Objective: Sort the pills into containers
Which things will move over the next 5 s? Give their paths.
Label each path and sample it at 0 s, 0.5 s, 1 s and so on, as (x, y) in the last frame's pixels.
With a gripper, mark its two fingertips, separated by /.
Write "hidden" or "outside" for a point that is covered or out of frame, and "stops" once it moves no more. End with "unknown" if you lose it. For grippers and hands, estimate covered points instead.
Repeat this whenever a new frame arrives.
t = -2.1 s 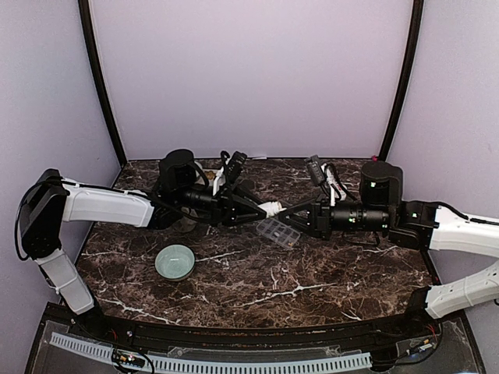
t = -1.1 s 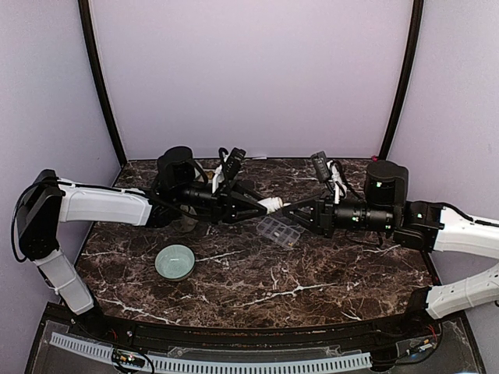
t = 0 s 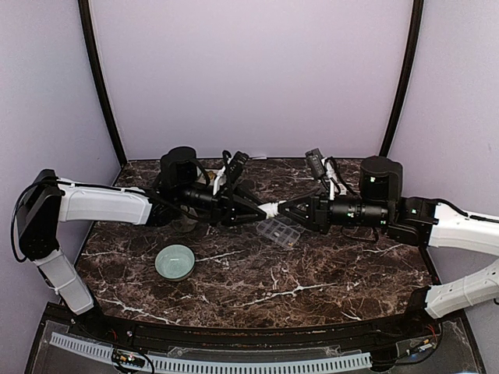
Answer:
white bottle cap: (282, 206) (280, 206) (278, 205) (278, 205) (277, 205) (276, 205) (275, 205) (273, 205) (270, 203) (266, 202) (263, 202)
robot's right gripper: (279, 208)/(283, 205) (278, 205)/(281, 203) (275, 208)/(278, 205) (273, 209)/(276, 206) (272, 209)/(275, 207) (271, 209)/(274, 206) (270, 209)/(273, 207) (268, 212)/(271, 208) (264, 209)/(268, 205) (258, 207)/(263, 202) (256, 207)/(260, 203)

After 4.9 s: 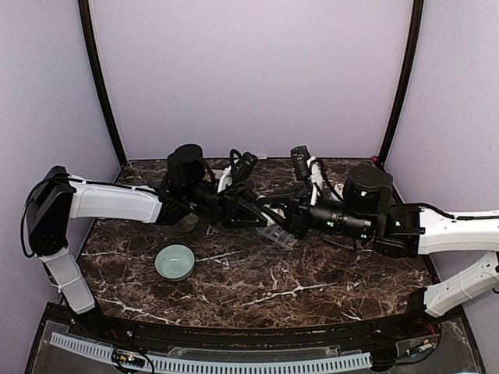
small white pill bottle: (270, 217) (277, 218) (281, 218) (280, 211) (277, 201) (271, 194) (266, 195) (262, 195) (259, 196) (256, 193) (254, 191)
white bottle cap: (262, 202) (268, 202) (276, 202) (289, 198) (308, 190) (318, 242) hidden hidden hidden hidden hidden
robot's left gripper: (272, 217)/(267, 222) (277, 216)/(273, 222) (280, 216)/(277, 222) (282, 212)/(279, 219) (274, 201)/(273, 207) (269, 196)/(268, 203) (264, 197)/(263, 204) (260, 198)/(259, 205) (257, 195)/(256, 202) (254, 192)/(254, 199) (252, 190)/(252, 197)
robot's right gripper: (255, 207)/(259, 203) (263, 204)/(268, 200) (270, 204)/(274, 200) (279, 200)/(283, 197) (305, 188)/(310, 185) (316, 238)/(322, 236) (314, 264)/(320, 262) (304, 267)/(314, 264) (302, 263)/(313, 260) (305, 258)/(317, 255) (306, 271)/(318, 267)

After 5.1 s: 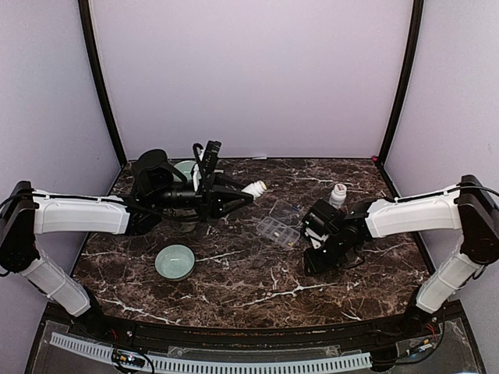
white bottle cap: hidden hidden hidden hidden hidden (289, 212) (280, 176) (275, 176) (271, 181) (266, 185) (263, 185)
robot's right gripper: (306, 272)/(318, 268) (305, 272)/(317, 268) (305, 271)/(314, 268) (307, 270)/(313, 268) (304, 263)/(311, 261) (285, 201)/(291, 200) (279, 172)/(284, 173) (273, 171)/(277, 172) (271, 179)/(274, 181) (263, 183)/(266, 184) (261, 184)/(264, 185)

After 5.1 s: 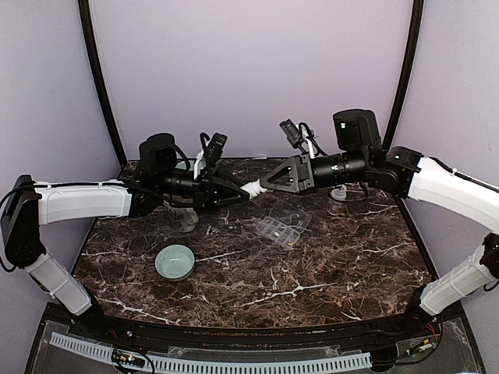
white bottle cap: (263, 185) (260, 185) (260, 187) (259, 189) (258, 191) (258, 193) stops
robot's left gripper: (250, 192)/(248, 197) (249, 192)/(247, 198) (249, 193)/(247, 198) (249, 195)/(246, 199) (248, 196)/(244, 201) (246, 200)/(242, 204) stops
robot's right gripper: (261, 183)/(264, 185) (259, 183)/(262, 184) (258, 185)/(261, 186) (258, 188)/(261, 189) (258, 192)/(260, 192) (257, 195)/(259, 193) (257, 194)/(259, 191) (258, 195)/(259, 192) stops

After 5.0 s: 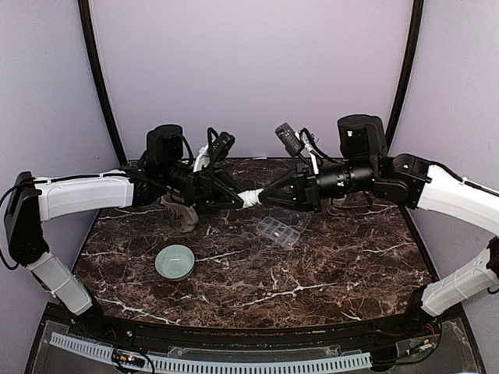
white bottle cap: (260, 196) (264, 190) (266, 187) (264, 188) (261, 188) (259, 189) (256, 190) (255, 191) (254, 193) stops
robot's right gripper: (260, 197)/(261, 193) (267, 193)/(269, 190) (268, 185)/(269, 183) (265, 189)/(265, 187) (261, 188)/(262, 186) (259, 189)/(259, 186) (256, 192)/(257, 189) (255, 195)/(256, 191) (253, 197)/(255, 193) (250, 202)/(252, 197) (250, 203)/(251, 198)

